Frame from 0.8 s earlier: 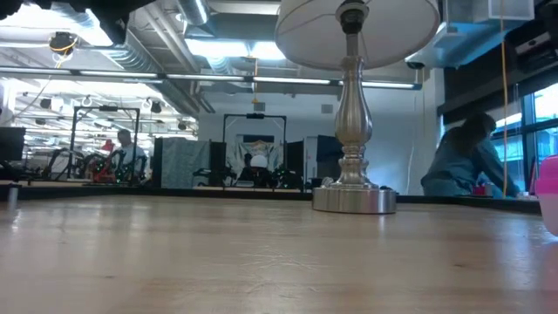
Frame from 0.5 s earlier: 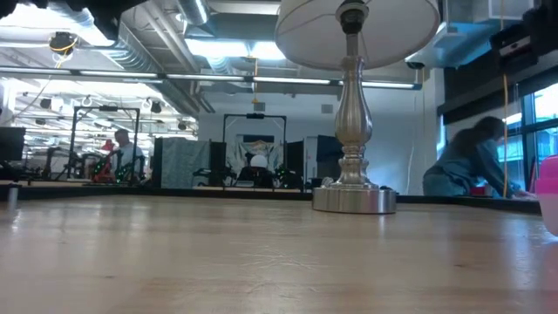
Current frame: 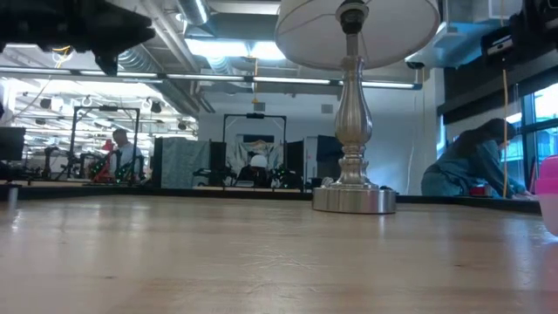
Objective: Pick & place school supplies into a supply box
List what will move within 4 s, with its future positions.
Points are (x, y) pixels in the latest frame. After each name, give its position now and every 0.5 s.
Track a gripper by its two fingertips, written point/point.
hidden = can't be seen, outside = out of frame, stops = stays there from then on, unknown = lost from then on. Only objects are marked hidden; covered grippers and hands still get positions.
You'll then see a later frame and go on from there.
robot's left gripper: (157, 33)/(153, 24) (150, 58)/(146, 50) (152, 72)/(148, 66) (152, 77)/(149, 72) stops
robot's right gripper: outside outside/(506, 22) outside/(508, 17) (479, 58)/(455, 74) stops

